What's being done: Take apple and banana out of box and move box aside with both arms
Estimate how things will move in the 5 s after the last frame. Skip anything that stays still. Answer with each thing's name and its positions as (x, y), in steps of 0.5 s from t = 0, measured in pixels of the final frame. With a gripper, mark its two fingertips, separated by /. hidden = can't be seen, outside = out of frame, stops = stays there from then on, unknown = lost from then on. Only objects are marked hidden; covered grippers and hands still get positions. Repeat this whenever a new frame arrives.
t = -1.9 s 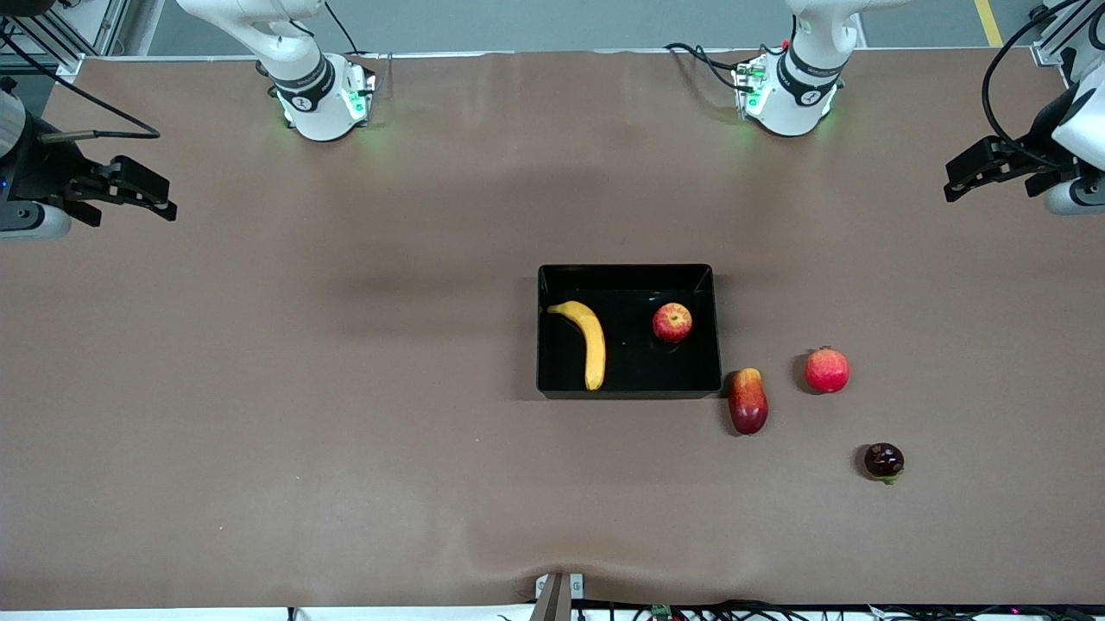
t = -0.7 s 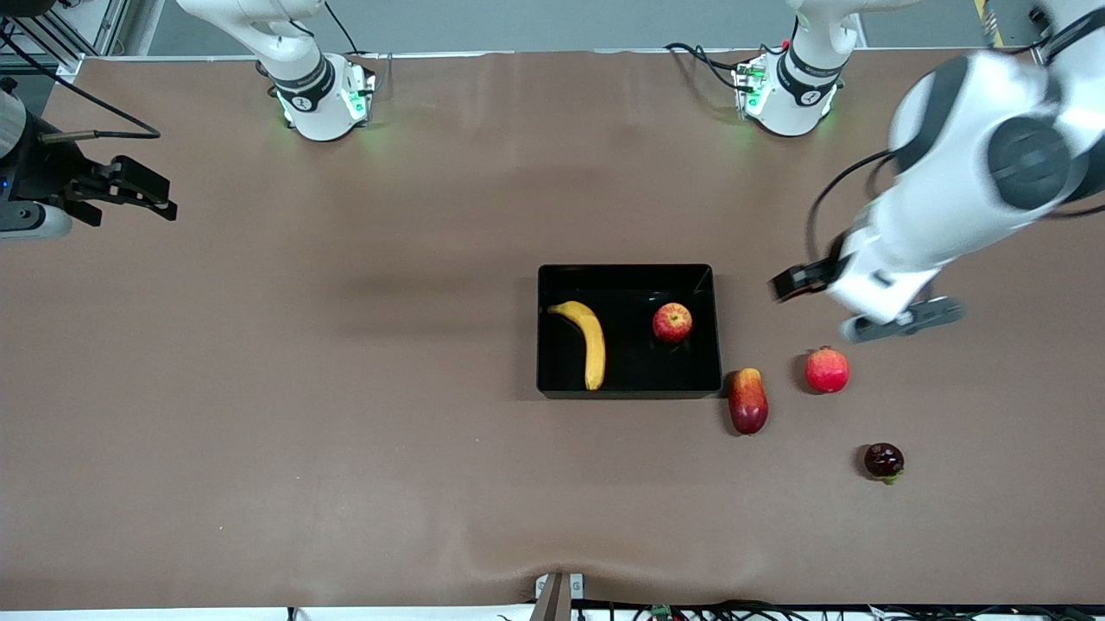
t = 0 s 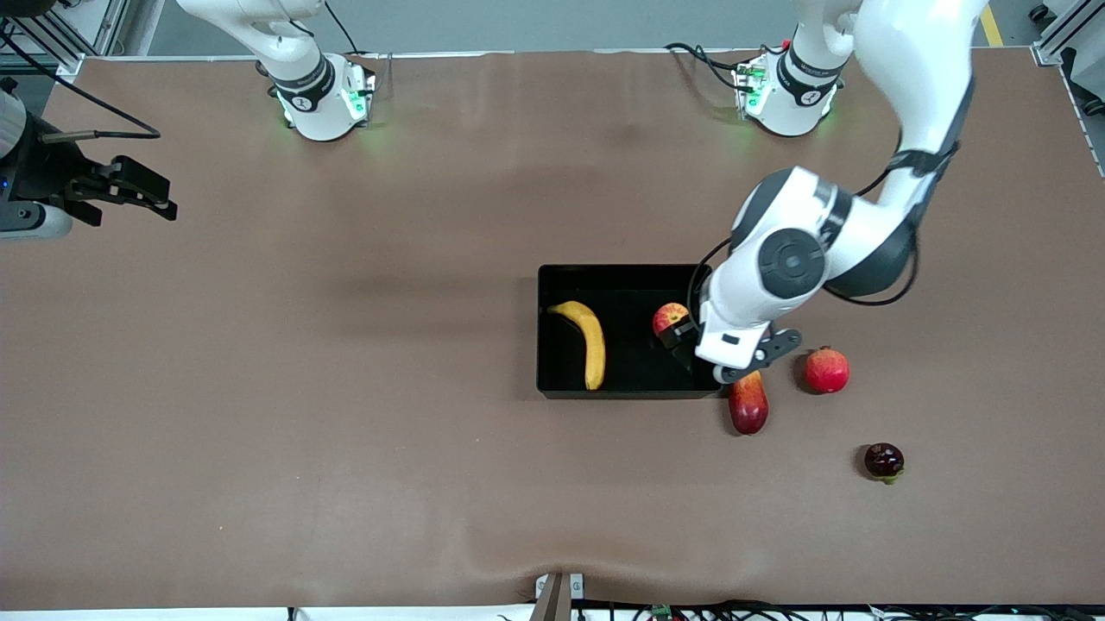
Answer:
red-yellow apple: (672, 323) hidden hidden hidden hidden (770, 345) (856, 354) (905, 367) (908, 380) (899, 393) (864, 410)
robot's left gripper: (672, 336)/(717, 311) (654, 334)/(691, 304) (656, 335)/(691, 306) (658, 333)/(686, 309) (658, 345)/(689, 318) (723, 354)/(763, 329) (851, 365)/(894, 346) (892, 376)/(931, 362) (892, 389)/(932, 377) (878, 395)/(917, 386) (850, 413)/(892, 408)

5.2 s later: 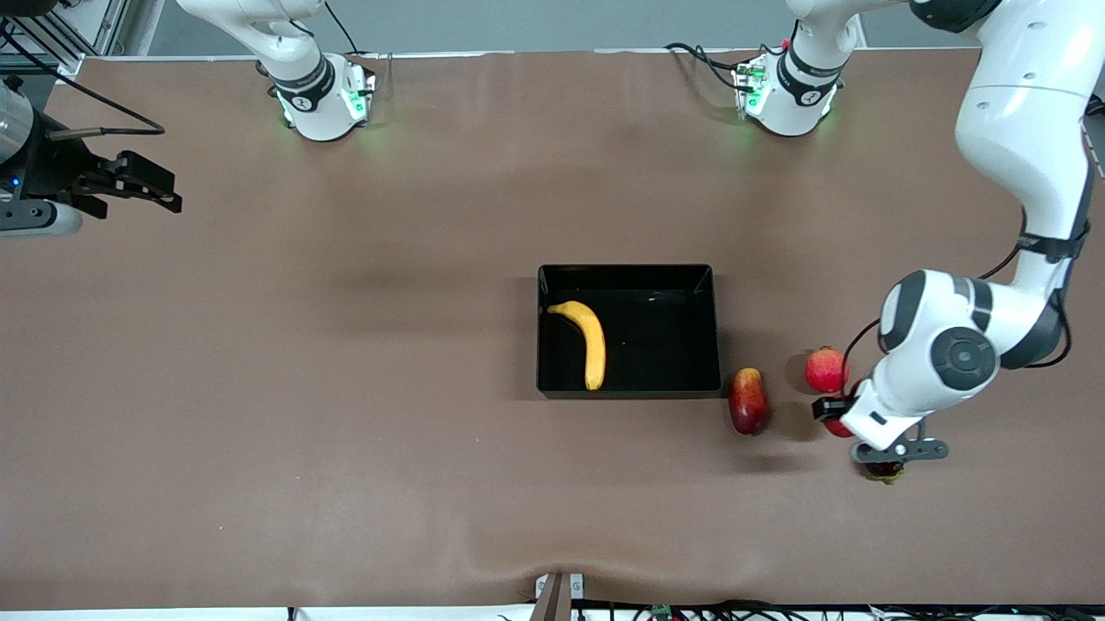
red-yellow apple: (843, 417) (814, 429) stops
yellow banana: (584, 342) (584, 342) (584, 342) (584, 342) (584, 342) (584, 342) (584, 342) (584, 343) (584, 345) (623, 351) (736, 358)
robot's left gripper: (825, 417)/(867, 415) (800, 426)/(841, 426) (793, 428)/(842, 429) (801, 429)/(855, 426) (696, 379)/(750, 373) (602, 336)/(651, 328) (581, 342)/(627, 336) (572, 347)/(609, 342) (579, 351)/(597, 349) (604, 351)/(624, 348) (745, 368)/(768, 368)

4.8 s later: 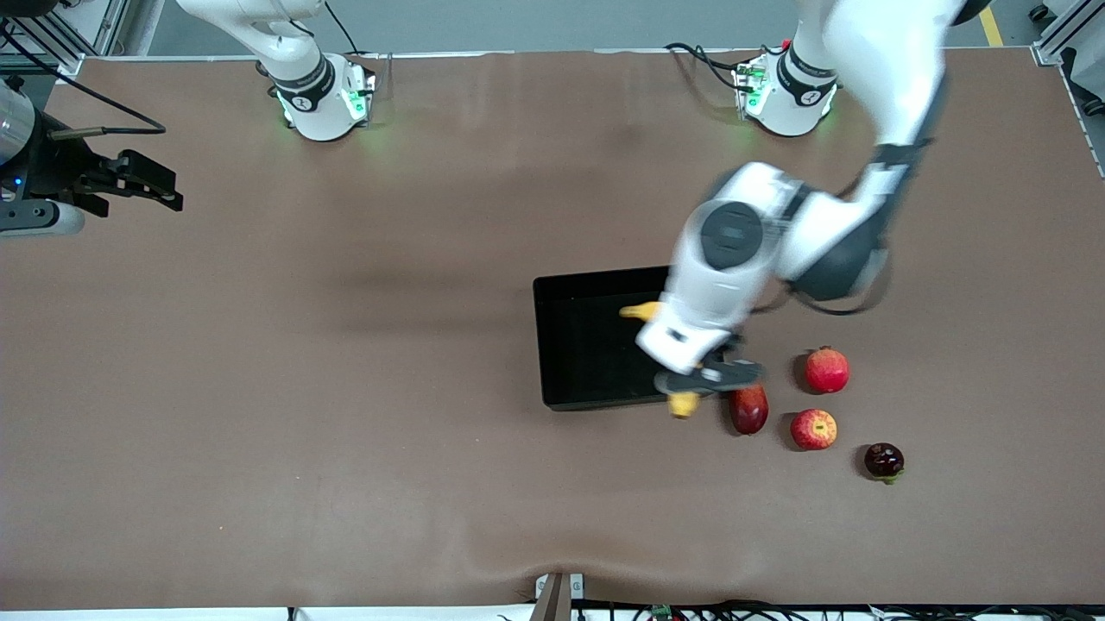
yellow banana: (668, 355) (820, 362) (855, 361) (879, 362) (872, 368) (866, 374) stops
black box: (628, 336) (628, 336) (628, 336) (628, 336) (628, 336) (628, 336) (629, 336) (630, 336) (628, 338) (566, 359) (438, 386)
robot's left gripper: (672, 362)/(695, 359) (819, 370)/(842, 372) (872, 366)/(893, 371) (870, 370)/(890, 376) (856, 383)/(876, 390) (874, 390)/(925, 406) (931, 364)/(996, 377) (988, 343)/(1062, 356) (994, 299)/(1069, 301) (976, 251)/(1047, 248) (955, 233)/(1024, 231)
robot's right gripper: (109, 209)/(178, 203) (108, 209)/(177, 203) (122, 214)/(190, 207) (252, 260)/(313, 240) (351, 336)/(403, 316) (456, 332)/(506, 323) (504, 336)/(551, 331) (533, 334)/(572, 330) (543, 339)/(546, 339) (488, 348)/(490, 348) (335, 369)/(337, 369)

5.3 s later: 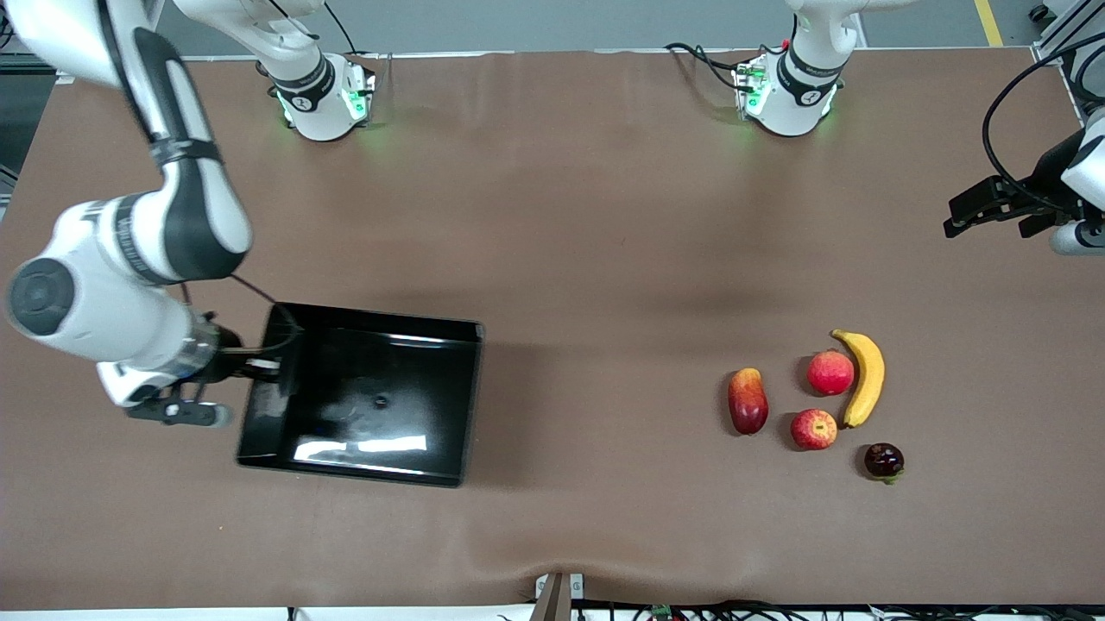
black box: (361, 395) (317, 392) (273, 388) (230, 385) stops
robot's left gripper: (948, 233)/(1017, 232) (946, 231)/(1015, 231) (936, 228)/(1007, 231) (936, 228)/(1007, 231) (923, 231)/(994, 235) (901, 247)/(970, 252) (901, 248)/(970, 252) (902, 248)/(971, 252) (904, 248)/(973, 252) (904, 240)/(974, 243) (915, 227)/(987, 230)
robot's right gripper: (271, 376)/(273, 377) (184, 370)/(186, 371) (142, 372)/(144, 372) (134, 371)/(153, 373) (130, 377)/(175, 377) (158, 341)/(210, 345) (136, 252)/(200, 253) (118, 210)/(187, 207) (111, 211)/(176, 209) stops

